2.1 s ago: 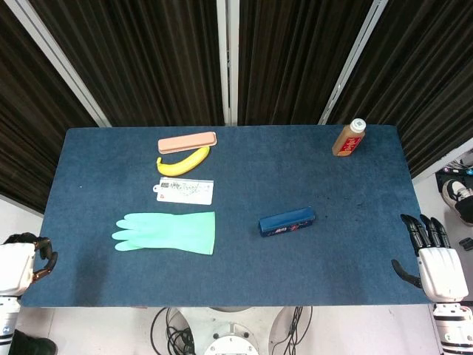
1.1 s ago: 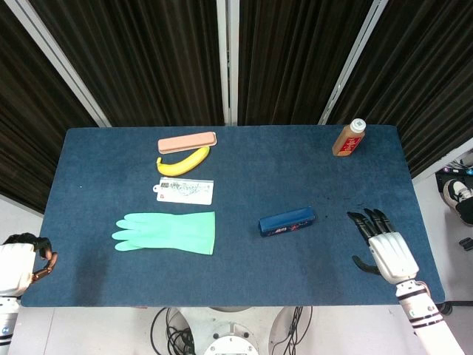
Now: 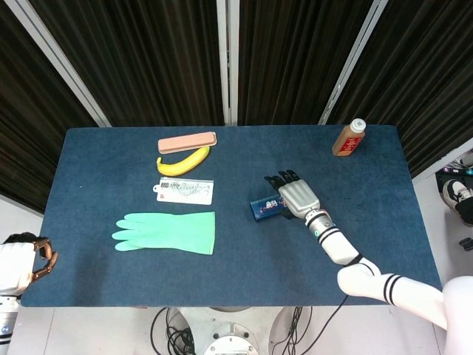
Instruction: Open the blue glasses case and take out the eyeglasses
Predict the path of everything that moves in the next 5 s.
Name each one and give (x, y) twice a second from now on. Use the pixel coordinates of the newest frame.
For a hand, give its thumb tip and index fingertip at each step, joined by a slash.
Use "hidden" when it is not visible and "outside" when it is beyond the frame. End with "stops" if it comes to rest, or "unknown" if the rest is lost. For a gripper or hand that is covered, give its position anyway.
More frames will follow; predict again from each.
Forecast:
blue glasses case: (277, 205) (276, 205) (276, 205) (277, 204) (281, 203) (287, 208) (285, 207) (282, 201) (280, 197) (280, 197) (274, 199)
right robot hand: (281, 212)/(265, 177) (281, 215)/(262, 180) (277, 213)/(259, 180) (277, 212)/(260, 182) (282, 212)/(269, 189) (288, 214)/(276, 196) (284, 209)/(270, 188) (275, 196)/(260, 174) (276, 189)/(261, 164) (311, 205)/(300, 179) (312, 212)/(299, 188)

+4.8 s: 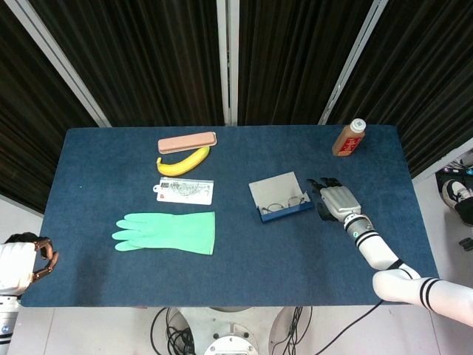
blue glasses case: (280, 197) (266, 200) (256, 203) (256, 203) (279, 204) (297, 210) (302, 215) (285, 213) (268, 208) (272, 217) (273, 220)
thin-framed eyeglasses: (283, 206) (268, 211) (254, 213) hidden hidden (287, 204) (293, 207) (277, 205) (261, 200) (267, 207) (270, 209)
right robot hand: (319, 204)/(307, 180) (302, 223)/(286, 200) (282, 241)/(262, 220) (237, 232)/(214, 216) (259, 212)/(239, 191) (283, 204)/(263, 177) (290, 210)/(271, 179) (271, 204)/(253, 175) (256, 199)/(240, 172) (268, 204)/(253, 177) (271, 205)/(258, 182)

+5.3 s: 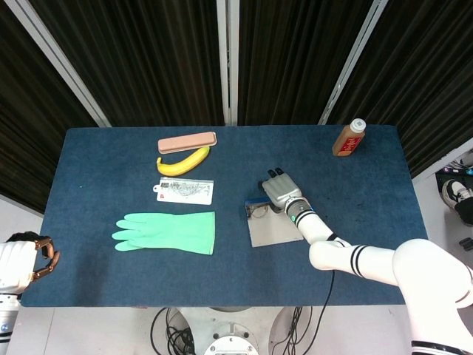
blue glasses case: (273, 220) (273, 219) (274, 219) (270, 212) stops
thin-framed eyeglasses: (270, 209) (270, 209) (270, 209) (266, 201) (267, 209) (269, 218) (271, 220) (271, 220) (271, 220) (263, 229) (244, 252)
right robot hand: (271, 205)/(259, 185) (270, 204)/(261, 187) (270, 204)/(262, 188) (266, 197)/(258, 182) (265, 197)/(256, 180) (266, 201)/(255, 180) (266, 208)/(252, 182) (275, 217)/(268, 206) (274, 219)/(270, 213) (264, 227)/(260, 223) (248, 248)/(238, 240)

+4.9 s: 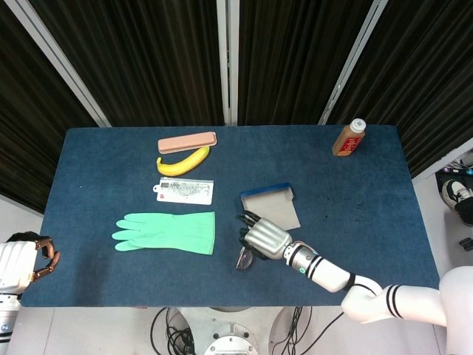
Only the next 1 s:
thin-framed eyeglasses: (248, 249) (234, 259) (233, 260)
right robot hand: (248, 247)/(242, 242) (248, 251)/(225, 235) (334, 235)/(323, 203)

